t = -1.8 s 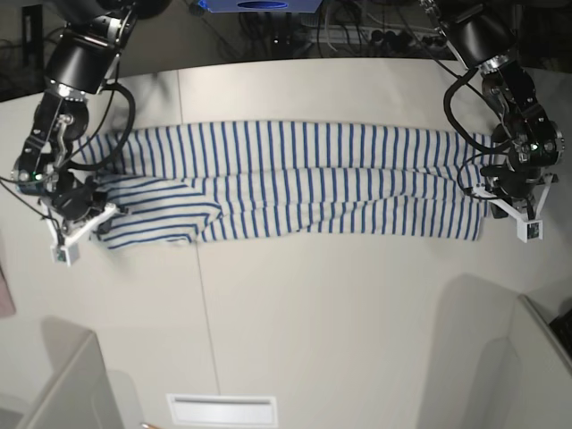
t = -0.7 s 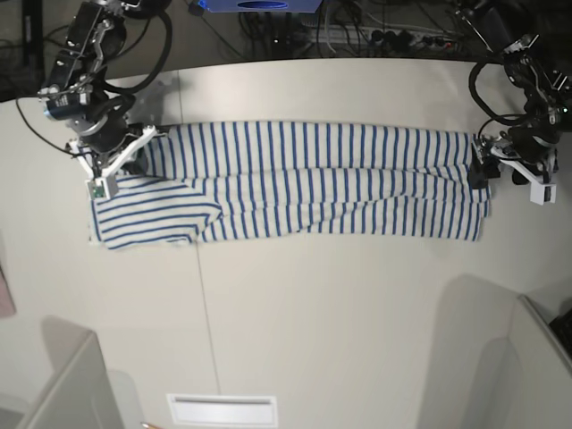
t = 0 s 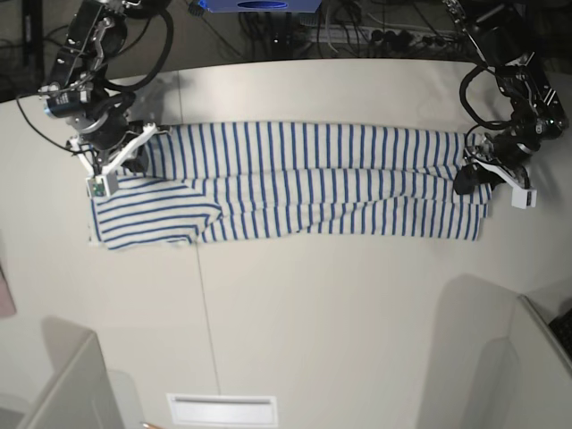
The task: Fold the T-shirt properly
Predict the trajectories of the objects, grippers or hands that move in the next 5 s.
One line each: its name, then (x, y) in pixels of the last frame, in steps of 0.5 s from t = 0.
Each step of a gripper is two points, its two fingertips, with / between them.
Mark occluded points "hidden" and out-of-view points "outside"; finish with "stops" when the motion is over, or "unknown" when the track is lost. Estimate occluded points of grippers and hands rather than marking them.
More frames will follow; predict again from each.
blue and white striped T-shirt: (286, 182) (307, 180) (323, 180) (303, 180) (285, 181) (276, 181) (274, 181) stops
robot's left gripper: (477, 186)/(456, 188) (489, 184)/(486, 185) (508, 191)/(505, 191) (450, 195)/(446, 195) (392, 187)/(388, 186) (346, 191)/(342, 190) (328, 192)/(324, 191) (329, 187)/(325, 186) (327, 181)/(324, 180) (322, 193)/(297, 186) (263, 186)/(238, 174)
robot's right gripper: (141, 175)/(141, 175) (120, 170)/(120, 170) (121, 164)/(121, 164) stops

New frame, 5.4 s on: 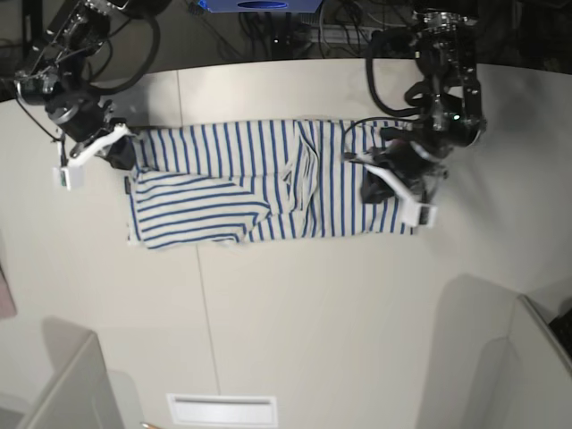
blue and white striped T-shirt: (271, 181) (271, 181) (271, 181) (271, 181) (271, 181) (271, 181) (270, 182) (268, 187) (286, 189) (303, 188) (318, 186)
robot's left gripper: (341, 206)/(341, 206) (487, 150)/(486, 150) (501, 146)/(501, 146) (502, 146)/(502, 146) (500, 143)/(500, 143) (465, 157)/(465, 157) (423, 160)/(423, 160) (401, 168)/(401, 168) (405, 174)/(405, 174) (403, 172)/(402, 172) (401, 171)/(401, 171)
robot's right gripper: (122, 174)/(122, 174) (130, 212)/(113, 202) (124, 209)/(106, 197) (145, 202)/(130, 190) (167, 200)/(151, 190) (177, 203)/(161, 192) (164, 202)/(160, 199) (156, 221)/(154, 219) (207, 238)/(204, 237) (253, 231)/(250, 230) (323, 220)/(319, 221)

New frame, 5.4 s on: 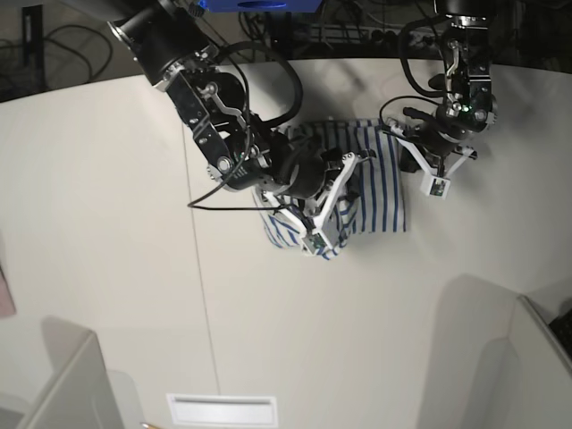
robot's left gripper: (402, 169)/(402, 169) (417, 166)/(417, 166) (495, 177)/(495, 177) (505, 178)/(505, 178) (529, 178)/(529, 178) (538, 167)/(538, 167) (536, 168)/(536, 168) (536, 168)/(536, 168) (498, 174)/(498, 174) (477, 174)/(477, 174) (429, 176)/(428, 176)
robot's right gripper: (356, 200)/(352, 202) (357, 207)/(353, 208) (365, 203)/(333, 206) (389, 193)/(357, 200) (420, 199)/(390, 211) (420, 232)/(388, 241) (373, 209)/(373, 209) (379, 228)/(379, 228) (414, 191)/(414, 191) (351, 248)/(351, 248) (250, 211)/(250, 211)

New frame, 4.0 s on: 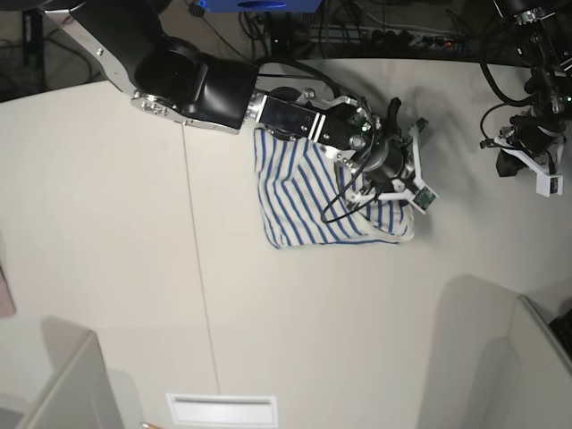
blue and white striped T-shirt: (333, 182) (333, 182) (333, 182) (333, 182) (333, 182) (330, 182) (315, 178) (278, 162) (284, 155) stops
robot's left gripper: (498, 174)/(498, 174) (477, 174)/(477, 174) (429, 176)/(428, 176) (440, 194)/(399, 194) (416, 181)/(377, 184) (388, 177)/(368, 176) (362, 183)/(355, 179) (328, 187)/(323, 179) (312, 197)/(313, 187) (292, 191)/(294, 182) (292, 205)/(294, 196)
robot's right gripper: (414, 191)/(414, 191) (351, 248)/(351, 248) (250, 211)/(250, 211) (227, 179)/(226, 179) (208, 175)/(207, 175) (185, 175)/(185, 175) (141, 164)/(141, 164) (103, 164)/(103, 164) (109, 156)/(109, 156) (115, 153)/(115, 153) (117, 147)/(117, 147)

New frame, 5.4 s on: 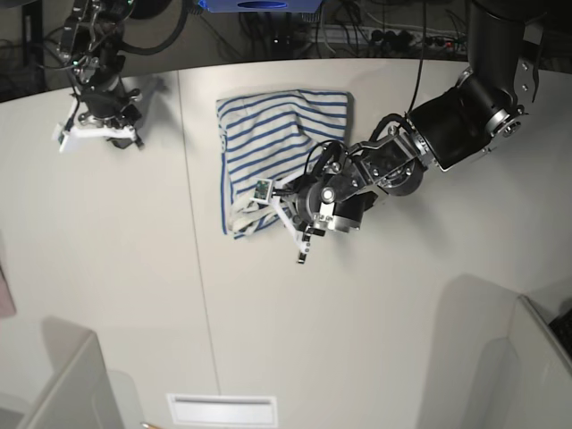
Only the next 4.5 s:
blue and white striped T-shirt: (285, 159) (283, 172) (280, 186) (279, 194) stops
robot's left gripper: (295, 210)/(297, 201) (278, 244)/(289, 198) (287, 321)/(284, 265) (356, 301)/(350, 286) (406, 191)/(406, 191) (456, 93)/(456, 93) outside outside outside (364, 4)/(364, 4)
robot's right gripper: (118, 148)/(118, 148) (119, 148)/(119, 148) (120, 147)/(120, 147) (145, 162)/(145, 162) (150, 169)/(150, 169) (146, 77)/(146, 77) outside outside (193, 7)/(193, 7) outside

